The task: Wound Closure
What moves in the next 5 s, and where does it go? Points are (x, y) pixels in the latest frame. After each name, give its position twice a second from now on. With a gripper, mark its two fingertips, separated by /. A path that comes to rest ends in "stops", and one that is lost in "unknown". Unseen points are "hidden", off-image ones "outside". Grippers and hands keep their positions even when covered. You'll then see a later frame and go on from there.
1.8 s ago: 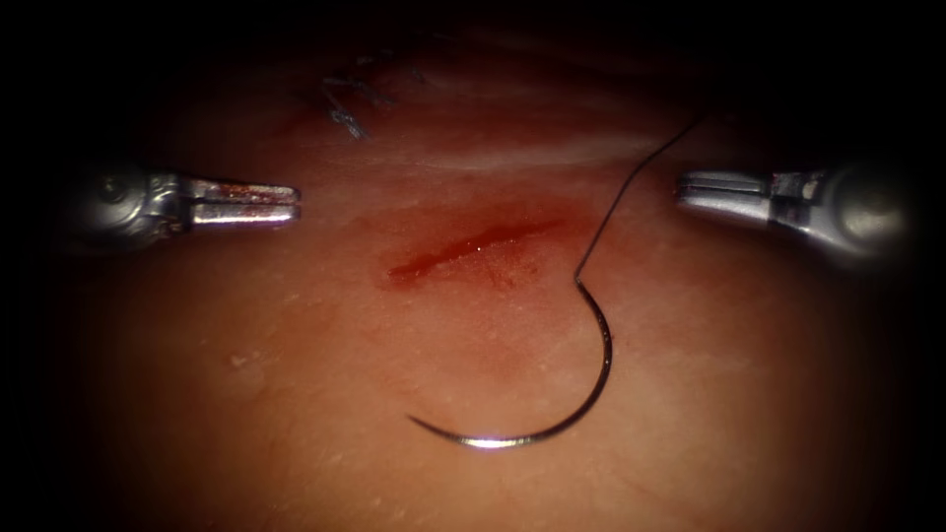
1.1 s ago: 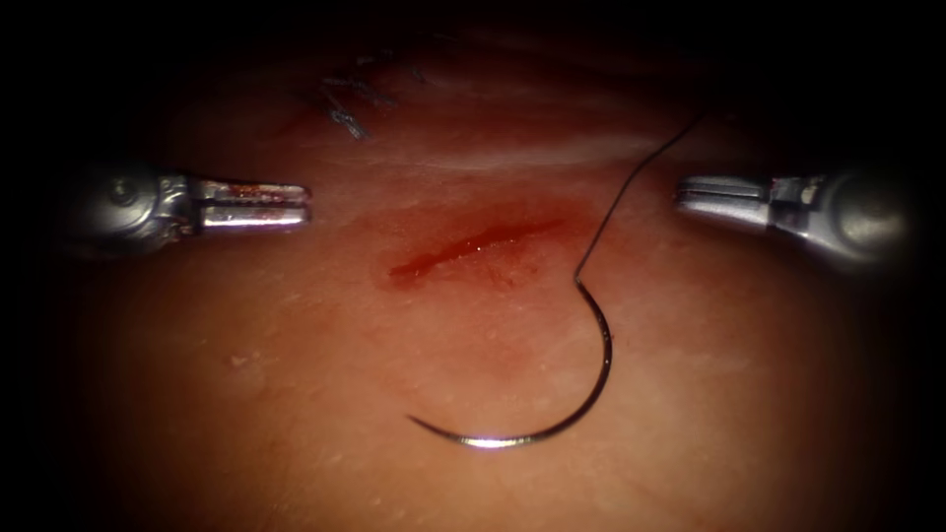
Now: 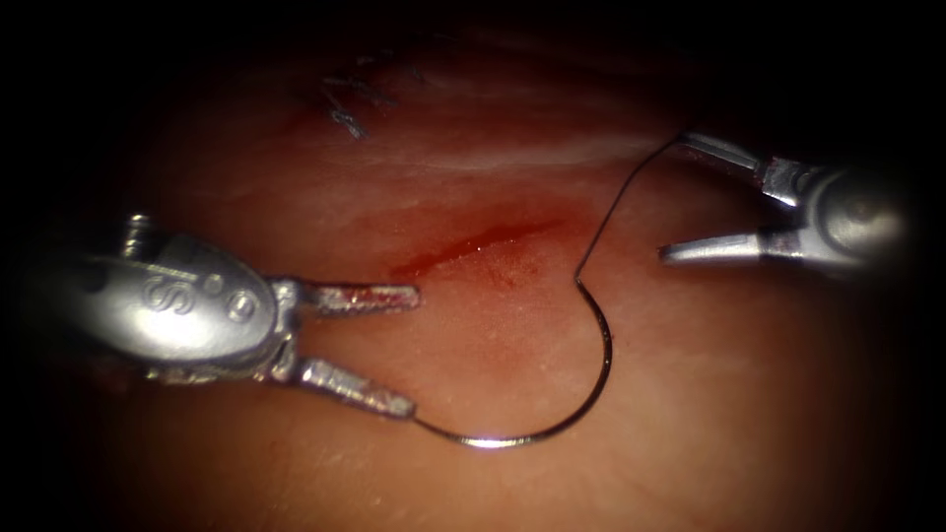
curved suture needle: (544, 392) (544, 392) (543, 394) (523, 381) (485, 315) (470, 272) (480, 279) (485, 283) (486, 287) (499, 283) (508, 263)
dark suture thread: (630, 182) (630, 182) (629, 182) (595, 161) (523, 102) (503, 72) (522, 85) (538, 83) (553, 72) (566, 67) (578, 66)
left gripper: (420, 297)/(414, 411) (449, 324)/(444, 454) (473, 365)/(469, 475) (469, 405)/(466, 454) (438, 368)/(438, 394) (414, 321)/(412, 348) (411, 317)/(404, 344) (411, 320)/(404, 348) (416, 283)/(396, 365) (392, 199)/(377, 414) (408, 180)/(400, 380)
right gripper: (680, 139)/(661, 256) (675, 140)/(657, 257) (673, 140)/(655, 257) (670, 146)/(654, 263) (657, 161)/(644, 270) (610, 168)/(602, 252) (577, 151)/(573, 220) (538, 153)/(532, 216) (506, 179)/(502, 205) (513, 180)/(511, 200) (522, 163)/(521, 192)

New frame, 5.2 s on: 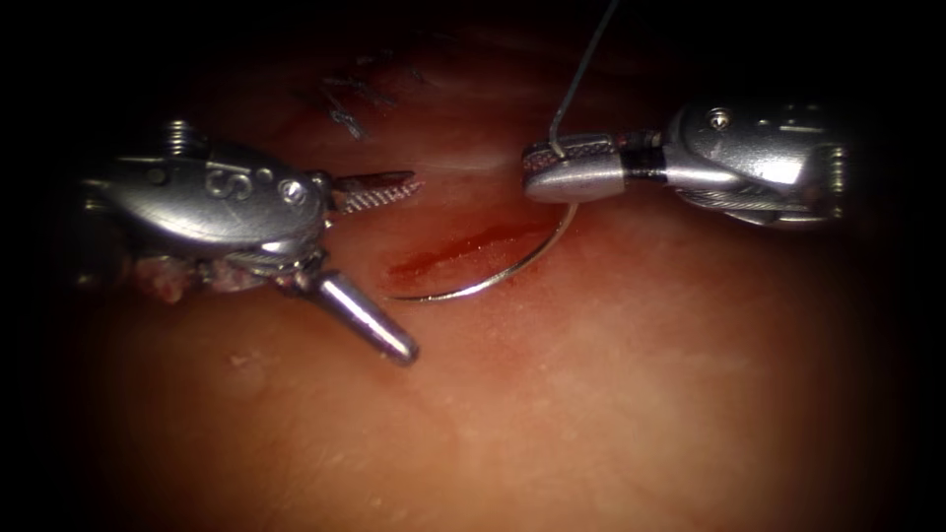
curved suture needle: (511, 253) (491, 266) (480, 267) (472, 271) (461, 256) (449, 236) (441, 216) (450, 201) (457, 198) (483, 183) (508, 168)
dark suture thread: (582, 66) (594, 84) (646, 92) (668, 121) (571, 123) (444, 118) (347, 108) (363, 83) (382, 72) (470, 64) (557, 55)
left gripper: (420, 180)/(414, 358) (452, 179)/(452, 319) (485, 213)/(482, 322) (492, 228)/(495, 322) (496, 234)/(499, 304) (500, 238)/(499, 281) (505, 238)/(502, 258) (514, 223)/(512, 235) (508, 210)/(508, 235) (468, 188)/(477, 257) (429, 166)/(446, 279)
right gripper: (525, 155)/(525, 188) (513, 183)/(517, 217) (503, 198)/(508, 236) (489, 223)/(504, 261) (498, 189)/(507, 259) (512, 141)/(513, 251) (522, 93)/(507, 234) (514, 56)/(463, 186) (507, 44)/(452, 155) (506, 55)/(471, 137) (506, 67)/(490, 120)

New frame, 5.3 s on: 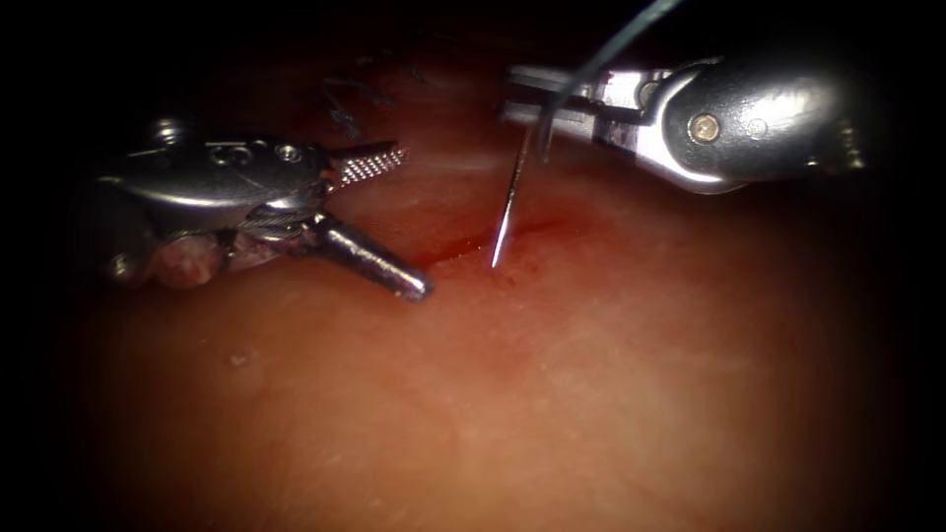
curved suture needle: (523, 160) (520, 114) (498, 104) (502, 104) (502, 105) (499, 111) (487, 134) (475, 157) (464, 162) (454, 168) (447, 176)
dark suture thread: (609, 50) (610, 46) (608, 55) (610, 55) (609, 53) (612, 64) (637, 128) (662, 192) (659, 211) (656, 229) (653, 246)
left gripper: (405, 152)/(427, 293) (451, 264)/(466, 353) (446, 283)/(461, 362) (442, 281)/(457, 359) (442, 281)/(457, 359) (445, 284)/(459, 360) (460, 303)/(471, 365) (475, 321)/(483, 369) (467, 319)/(475, 368) (460, 318)/(466, 367) (455, 318)/(461, 366)
right gripper: (506, 74)/(501, 109) (501, 42)/(498, 76) (480, 36)/(477, 69) (484, 34)/(482, 68) (487, 35)/(484, 68) (485, 41)/(481, 74) (464, 70)/(464, 102) (443, 99)/(446, 130) (432, 107)/(435, 138) (420, 115)/(423, 146) (414, 126)/(418, 157)

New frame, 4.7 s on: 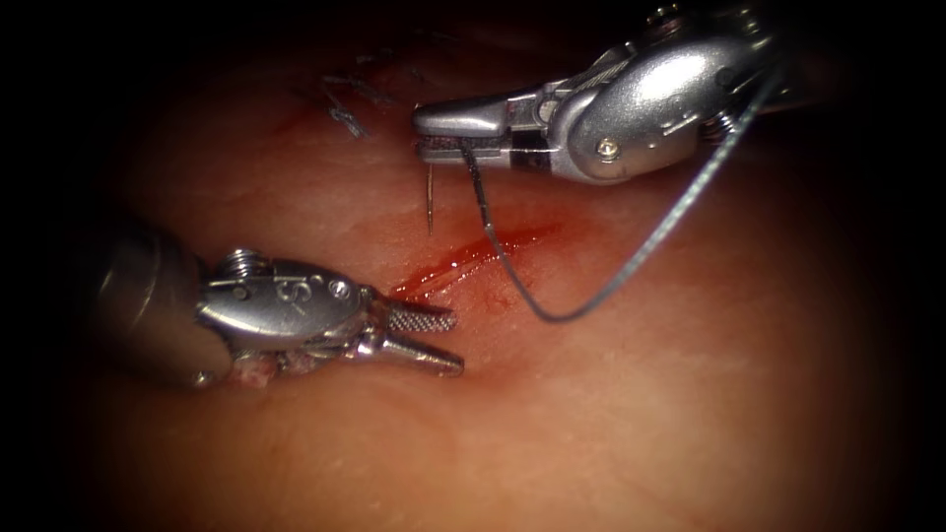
curved suture needle: (449, 170) (446, 179) (436, 207) (429, 220) (426, 215) (418, 204) (408, 191) (399, 184) (393, 180) (390, 185) (406, 222)
dark suture thread: (655, 236) (652, 252) (640, 283) (599, 238) (542, 136) (499, 98) (459, 75) (424, 64) (391, 60) (365, 57) (367, 63)
left gripper: (457, 318)/(463, 366) (454, 319)/(461, 366) (451, 319)/(459, 366) (453, 323)/(460, 368) (456, 328)/(463, 372) (458, 333)/(466, 376) (460, 337)/(469, 380) (461, 339)/(470, 382) (461, 340)/(470, 383) (460, 341)/(469, 384) (454, 338)/(461, 381)
right gripper: (415, 118)/(418, 149) (413, 131)/(418, 162) (403, 164)/(409, 194) (394, 173)/(401, 203) (391, 157)/(396, 187) (378, 147)/(385, 176) (362, 139)/(373, 166) (352, 137)/(363, 162) (345, 140)/(355, 161) (343, 148)/(351, 165) (356, 177)/(364, 194)

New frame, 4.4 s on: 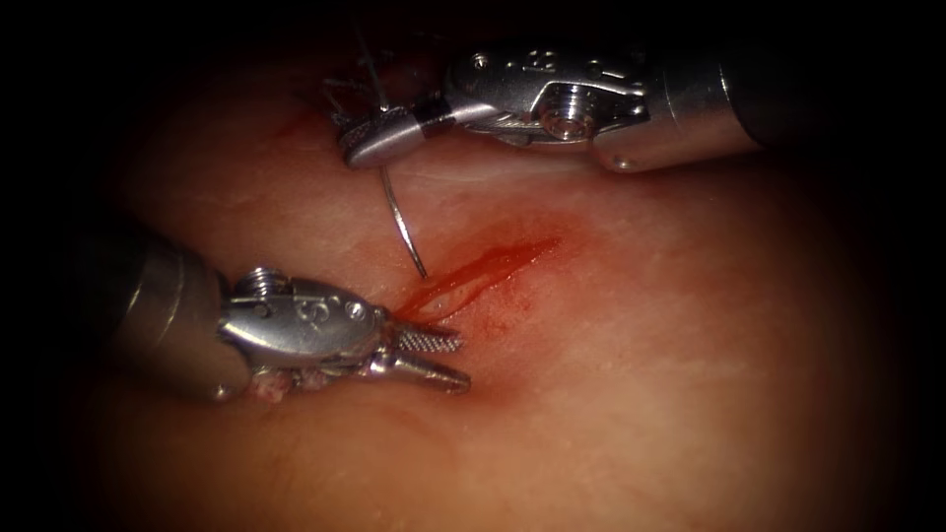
curved suture needle: (387, 177) (403, 214) (418, 251) (431, 272) (438, 272) (439, 261) (438, 254) (439, 270) (452, 322) (440, 288) (396, 178)
dark suture thread: (365, 56) (366, 62) (368, 67) (360, 83) (357, 88) (367, 74) (373, 70) (375, 92) (377, 140) (375, 146) (364, 129)
left gripper: (461, 341)/(470, 384) (455, 338)/(463, 382) (449, 335)/(455, 379) (433, 343)/(440, 390) (424, 347)/(434, 406) (447, 316)/(465, 405) (484, 273)/(505, 368) (498, 286)/(510, 340) (506, 355)/(513, 385) (497, 330)/(503, 360) (452, 218)/(459, 248)
right gripper: (340, 142)/(349, 160) (353, 171)/(362, 189) (366, 200)/(375, 217) (375, 209)/(397, 239) (407, 187)/(440, 228) (460, 158)/(495, 197) (482, 157)/(517, 196) (489, 158)/(523, 199) (497, 170)/(533, 217) (510, 199)/(550, 252) (527, 217)/(569, 266)

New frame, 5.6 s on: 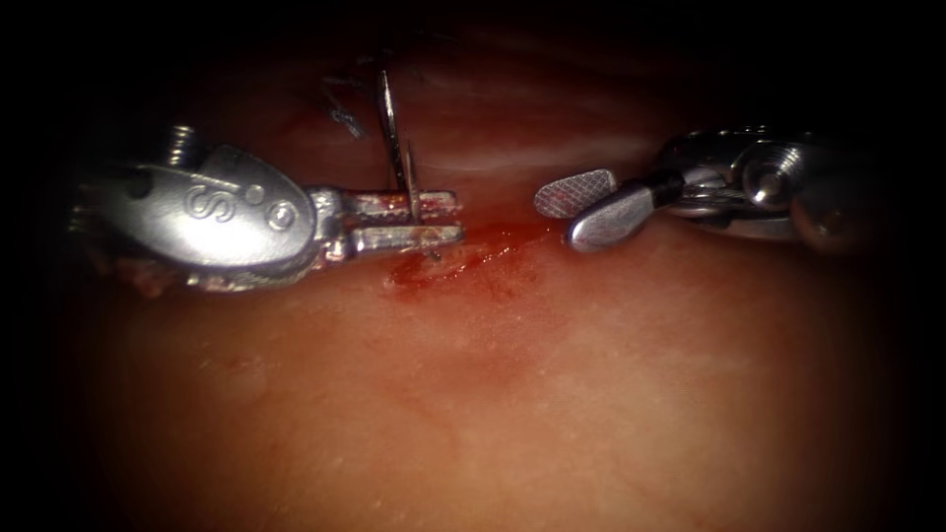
curved suture needle: (401, 166) (464, 233) (471, 229) (473, 233) (475, 238) (463, 244) (463, 244) (467, 237) (474, 227) (480, 216) (471, 170)
dark suture thread: (380, 140) (404, 174) (406, 170) (407, 171) (408, 173) (399, 174) (399, 174) (401, 170) (405, 163) (408, 155) (414, 155)
left gripper: (457, 202)/(463, 235) (516, 290)/(519, 322) (528, 299)/(531, 331) (530, 303)/(532, 335) (532, 307)/(534, 340) (532, 310)/(532, 343) (533, 309)/(533, 342) (517, 297)/(512, 353) (490, 278)/(476, 371) (463, 259)/(440, 390) (435, 268)/(425, 352)
right gripper: (535, 202)/(569, 241) (525, 185)/(548, 214) (477, 167)/(489, 194) (460, 177)/(468, 199) (442, 186)/(446, 204) (430, 205)/(433, 219) (427, 204)/(435, 227) (427, 193)/(436, 217) (430, 176)/(437, 194) (433, 158)/(438, 171) (433, 98)/(437, 111)

